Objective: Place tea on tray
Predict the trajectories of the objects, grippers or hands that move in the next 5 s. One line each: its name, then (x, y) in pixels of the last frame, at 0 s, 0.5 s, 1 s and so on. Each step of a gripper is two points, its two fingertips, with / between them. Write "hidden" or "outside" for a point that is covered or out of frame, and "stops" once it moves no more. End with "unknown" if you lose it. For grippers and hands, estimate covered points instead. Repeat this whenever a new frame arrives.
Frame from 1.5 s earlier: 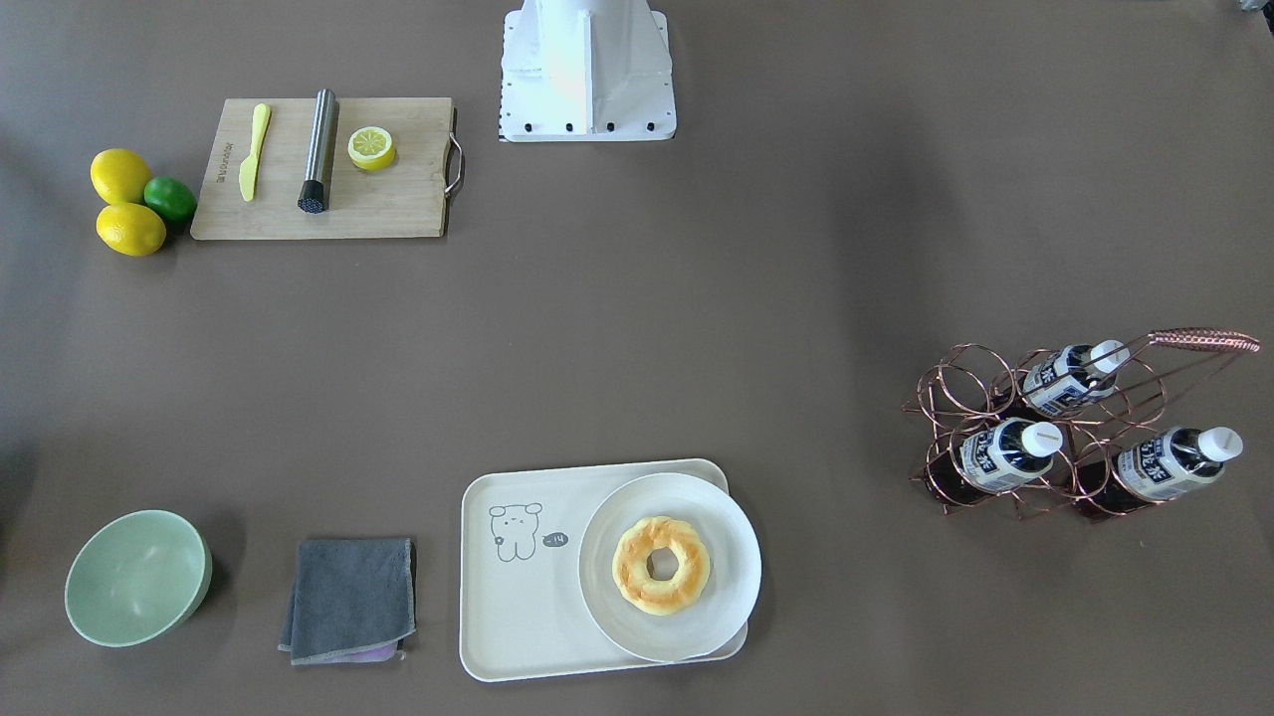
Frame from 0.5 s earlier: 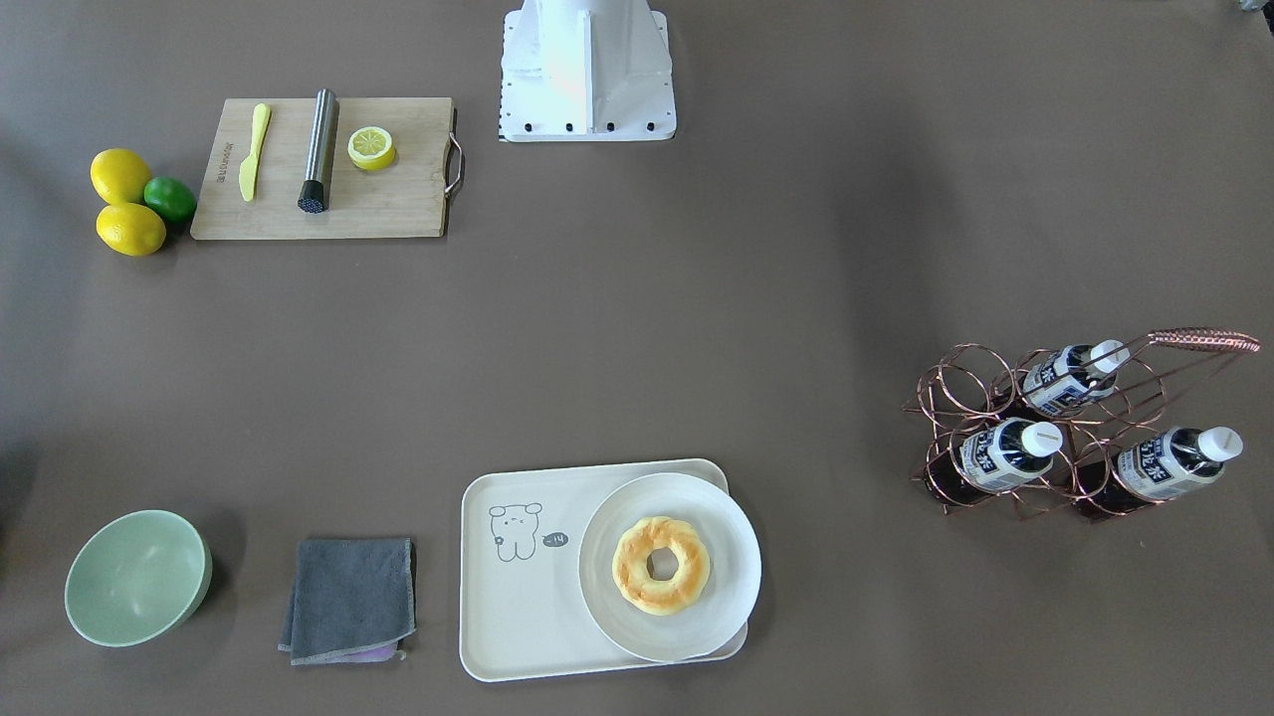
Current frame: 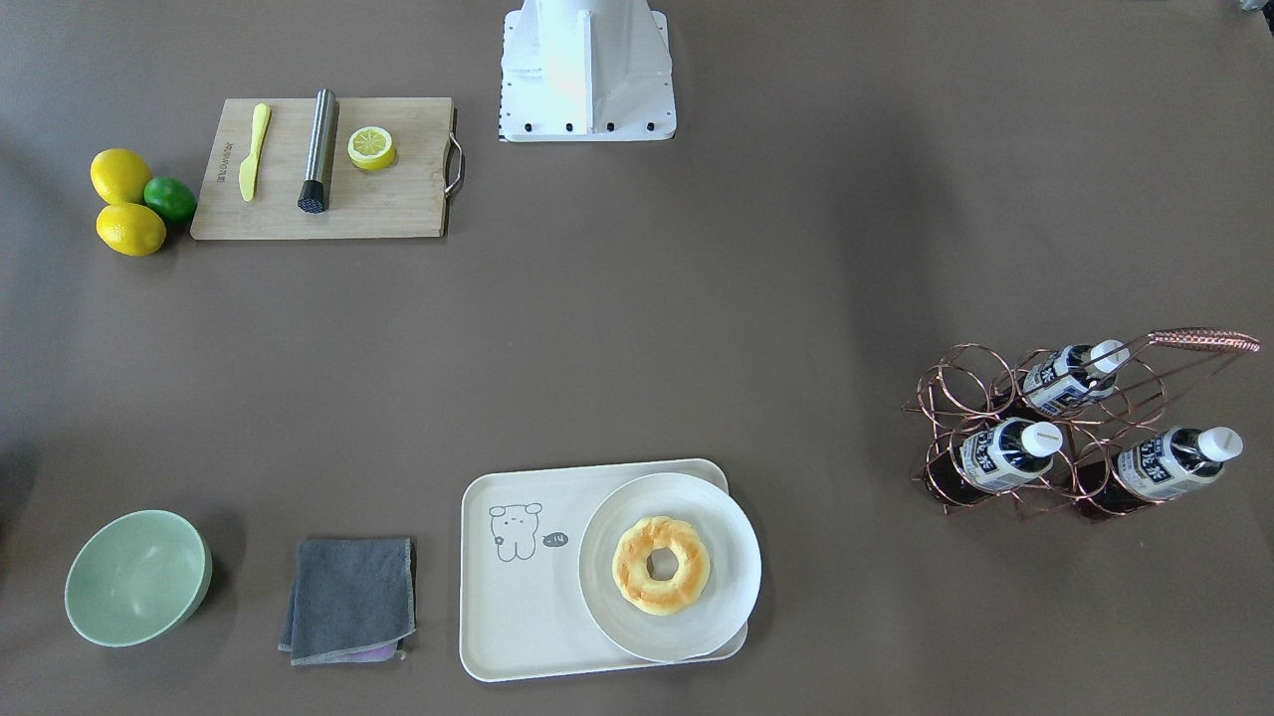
robot's left gripper: outside outside outside outside outside outside outside/(1271, 262) (1263, 227)/(1184, 212) (1175, 212)/(1094, 198) (1138, 267)/(1053, 263) (1143, 313)/(1052, 301)

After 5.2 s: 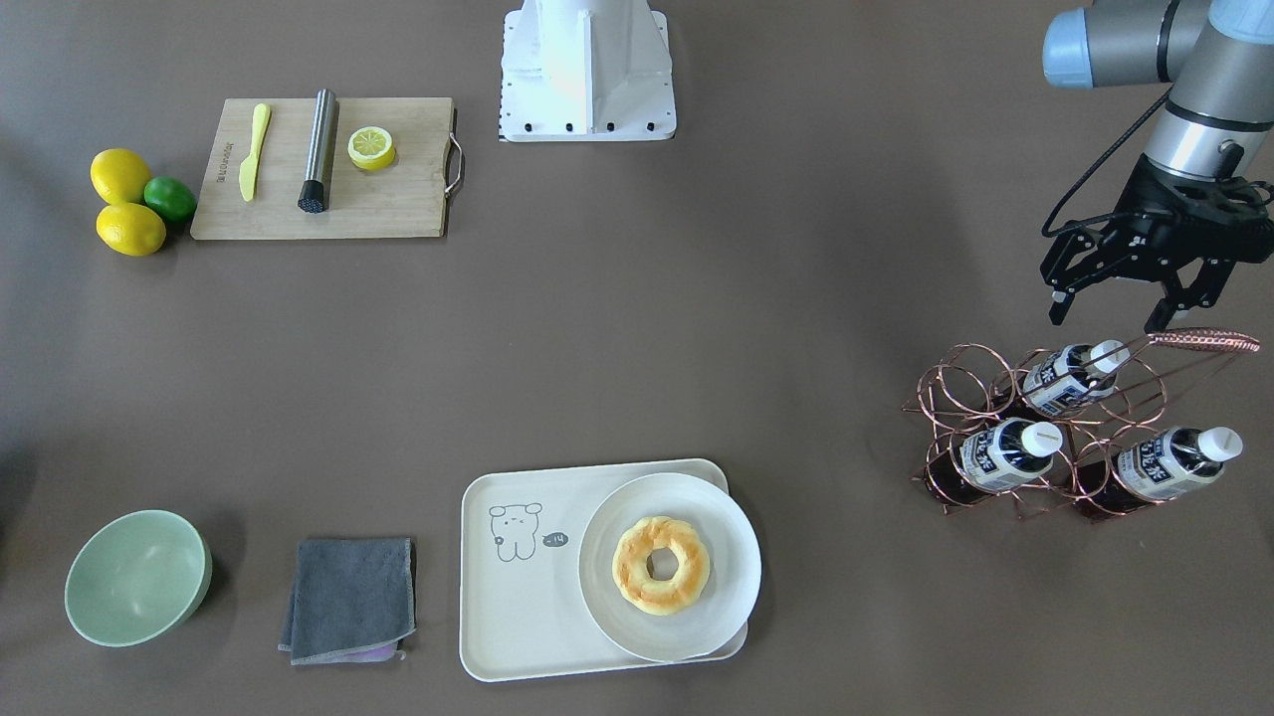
tea bottle with white cap: (1057, 382) (1057, 382) (1057, 382) (1058, 382) (1060, 382) (1070, 375) (1105, 352) (1138, 296) (1104, 249) (1016, 243) (901, 261)
robot's left gripper: (1144, 335)/(1054, 321) (1156, 346)/(1069, 332) (1159, 352)/(1072, 338) (1152, 369)/(1077, 358) (1128, 370)/(1090, 364) (1130, 362)/(1098, 356) (1196, 326)/(1164, 319) (1263, 260)/(1227, 251) (1225, 178)/(1191, 169) (1110, 194)/(1077, 186) (979, 214)/(941, 211)

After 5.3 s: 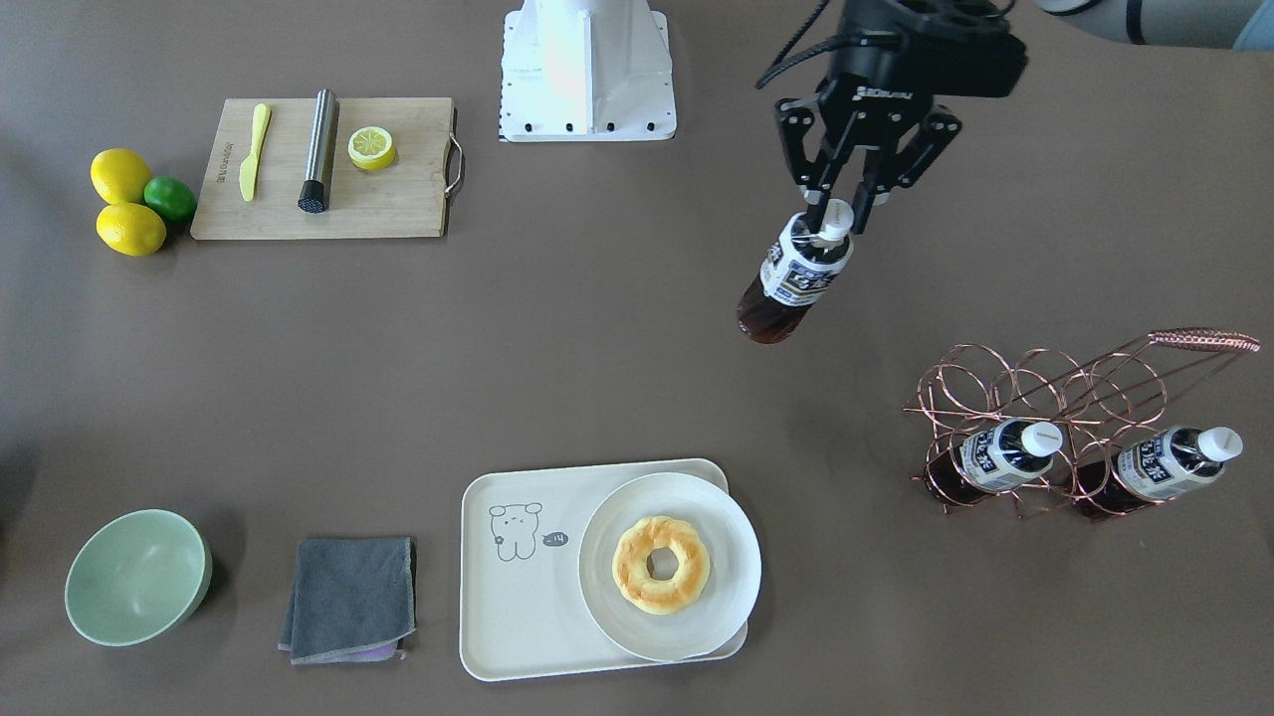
tea bottle with white cap: (796, 276) (697, 259) (609, 245) (600, 246) (591, 249) (586, 252) (582, 256) stops
robot's left gripper: (849, 232)/(812, 231) (680, 205)/(647, 206) (629, 194)/(598, 194) (616, 198)/(585, 199) (607, 200)/(578, 200) (597, 205)/(567, 205) (598, 207)/(569, 208) (612, 207)/(560, 208) (635, 199)/(549, 194) (774, 235)/(683, 230) (1027, 236)/(927, 227)

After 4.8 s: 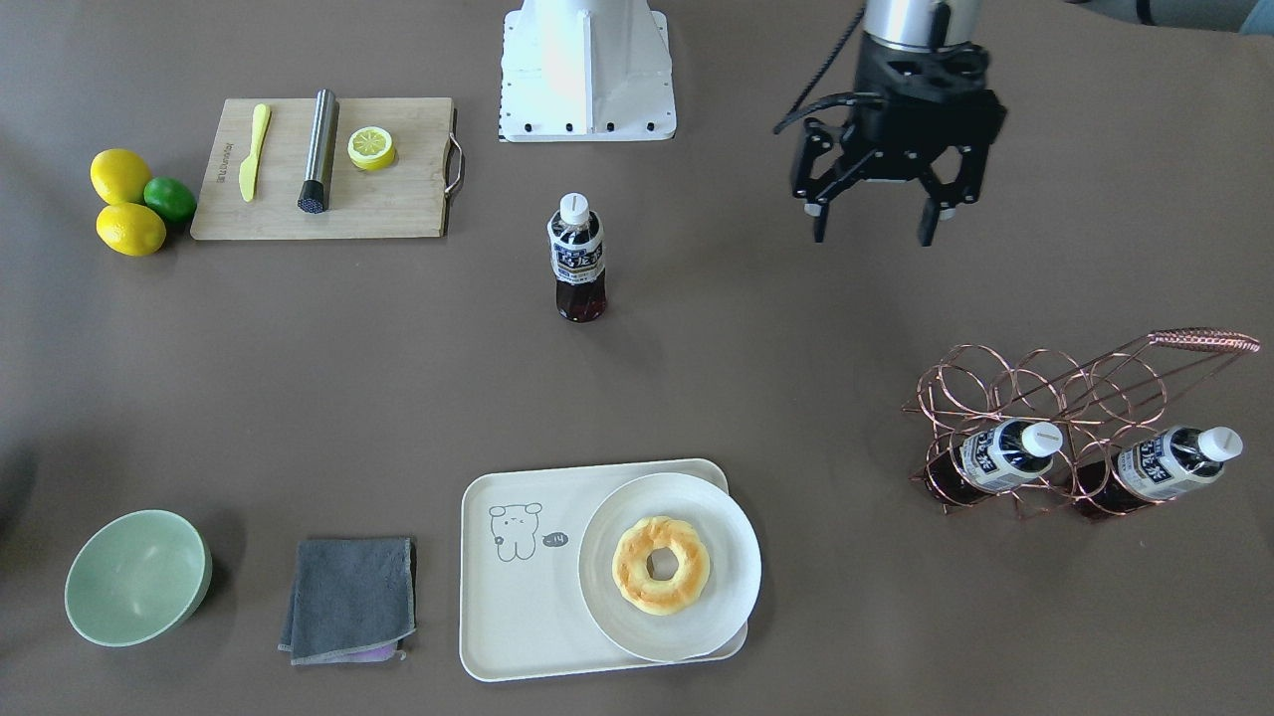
robot's left gripper: (918, 243)/(821, 238) (1195, 217)/(1090, 207) outside/(1224, 169) outside outside outside stops
robot's right gripper: outside outside (88, 356)/outside (309, 333)/(211, 338) (445, 290)/(358, 297) (514, 246)/(428, 251) (568, 211)/(484, 212) (600, 191)/(519, 192) (601, 195)/(538, 195) (594, 206)/(538, 206) (597, 217)/(541, 217)

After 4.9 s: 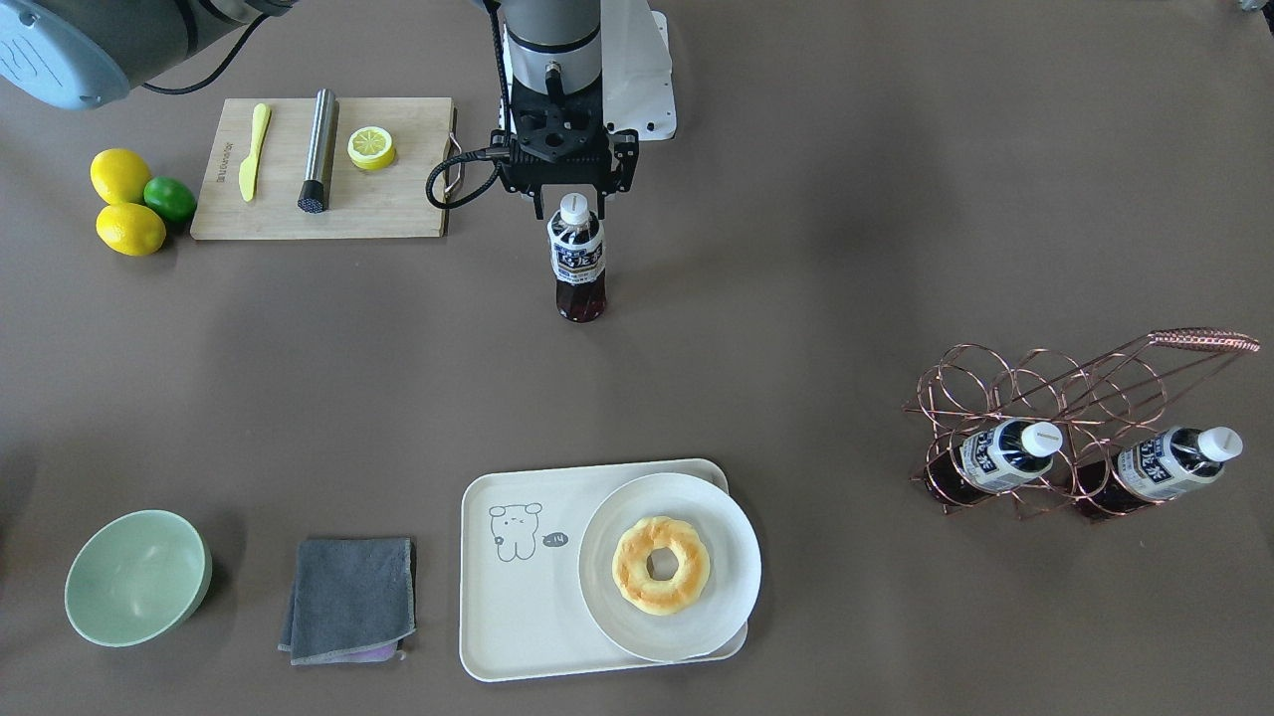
tea bottle with white cap: (577, 261) (577, 261) (577, 261) (576, 259) (574, 258) (564, 271) (543, 329) (522, 430) (511, 502) (502, 567) (508, 561)
robot's right gripper: (596, 215)/(540, 215) (599, 226)/(544, 227) (599, 223)/(543, 224) (590, 227)/(549, 227) (583, 225)/(555, 225) (572, 229)/(543, 229) (550, 283)/(519, 283) (524, 390)/(488, 390) (482, 505)/(445, 505) (493, 556)/(456, 557) (511, 556)/(476, 558)

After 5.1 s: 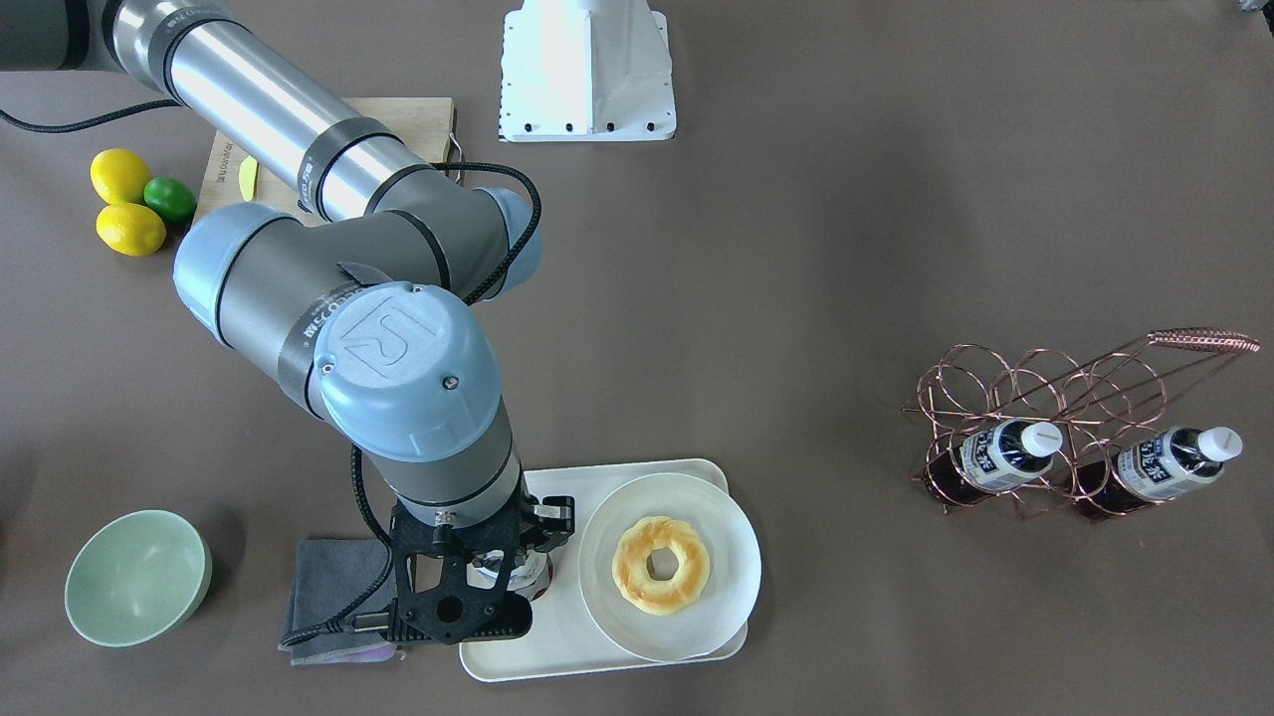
robot's right gripper: (511, 555)/(477, 557) (515, 556)/(466, 558) (544, 523)/(437, 530) (462, 447)/(352, 452) (257, 443)/(149, 444) outside outside outside outside stops

